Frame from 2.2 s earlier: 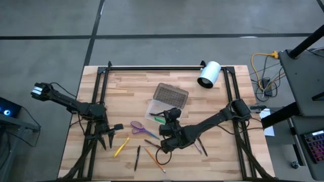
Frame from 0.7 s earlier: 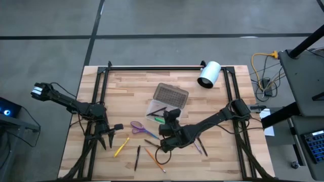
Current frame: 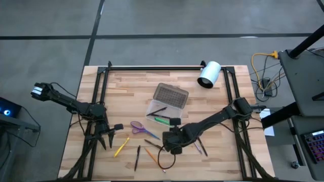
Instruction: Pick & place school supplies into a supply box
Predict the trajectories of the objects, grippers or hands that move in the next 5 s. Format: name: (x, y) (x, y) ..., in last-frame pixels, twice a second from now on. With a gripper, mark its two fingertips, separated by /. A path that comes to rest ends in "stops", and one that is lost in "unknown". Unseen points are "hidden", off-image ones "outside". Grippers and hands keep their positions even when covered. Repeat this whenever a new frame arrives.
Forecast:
light purple pen: (196, 147) (196, 147) (196, 147) (196, 147) (196, 147) (196, 147) (196, 147) hidden hidden hidden (171, 117)
robot's right gripper: (169, 136)/(169, 133) (179, 141)/(179, 139) (184, 143)/(185, 141) (191, 143)/(193, 141) (193, 144)/(195, 142) (193, 144)/(195, 142) (194, 145)/(195, 143) (194, 146)/(194, 145) (186, 140)/(186, 140) (179, 129)/(179, 129) (169, 121)/(169, 121)

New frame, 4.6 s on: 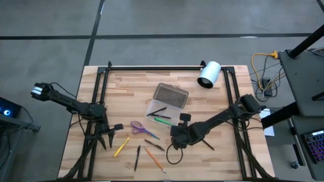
robot's right gripper: (177, 128)/(177, 128) (169, 117)/(169, 117) (169, 113)/(169, 112) (169, 113)/(169, 111) (169, 114)/(169, 112) (172, 134)/(171, 131) (185, 141)/(185, 139) (194, 140)/(195, 139) (200, 141)/(201, 140) stops

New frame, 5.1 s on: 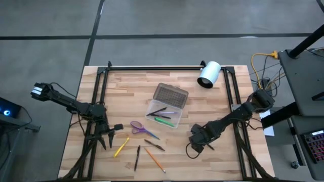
black pen: (206, 143) (206, 142) (205, 142) (205, 143) hidden hidden (179, 116) (172, 113) (169, 111) stops
robot's right gripper: (201, 141)/(202, 139) (201, 141)/(202, 139) (201, 141)/(202, 140) (201, 140)/(202, 140) (197, 132)/(197, 132) (189, 124)/(189, 124) (178, 117)/(178, 117) (168, 112)/(168, 112) (165, 111)/(165, 110) stops

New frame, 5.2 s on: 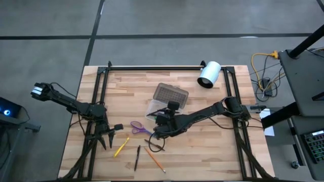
black pen: (169, 111) (169, 111) hidden (167, 119) stops
robot's right gripper: (165, 111)/(165, 110) (165, 112)/(166, 109) (164, 115)/(165, 112) (165, 136)/(166, 133) (165, 139)/(166, 136) (158, 142)/(159, 140) (159, 141)/(160, 139) (163, 142)/(163, 140) (161, 148)/(162, 146) (165, 149)/(165, 147) (164, 150)/(164, 148)

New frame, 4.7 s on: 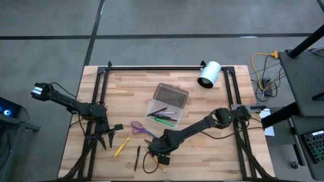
dark gray pen: (154, 145) (154, 145) (154, 145) (154, 147) (153, 149) (152, 143) hidden hidden (159, 115) (162, 112) (162, 113)
robot's right gripper: (164, 150)/(164, 148) (164, 151)/(164, 149) (163, 152)/(164, 150) (164, 151)/(164, 149) (164, 149)/(164, 149) (163, 144)/(163, 144) (161, 137)/(161, 137) (165, 126)/(165, 126) (169, 119)/(169, 119) (173, 116)/(173, 116) (173, 115)/(173, 115)

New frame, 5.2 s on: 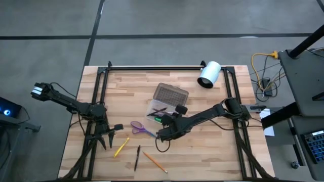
robot's right gripper: (172, 116)/(173, 115) (171, 116)/(172, 115) (163, 119)/(164, 118) (153, 128)/(153, 126) (148, 130)/(148, 128) (146, 131)/(146, 129) (152, 135)/(152, 133) (153, 137)/(154, 133) (156, 138)/(156, 134) (158, 140)/(158, 135) (157, 141)/(157, 138)

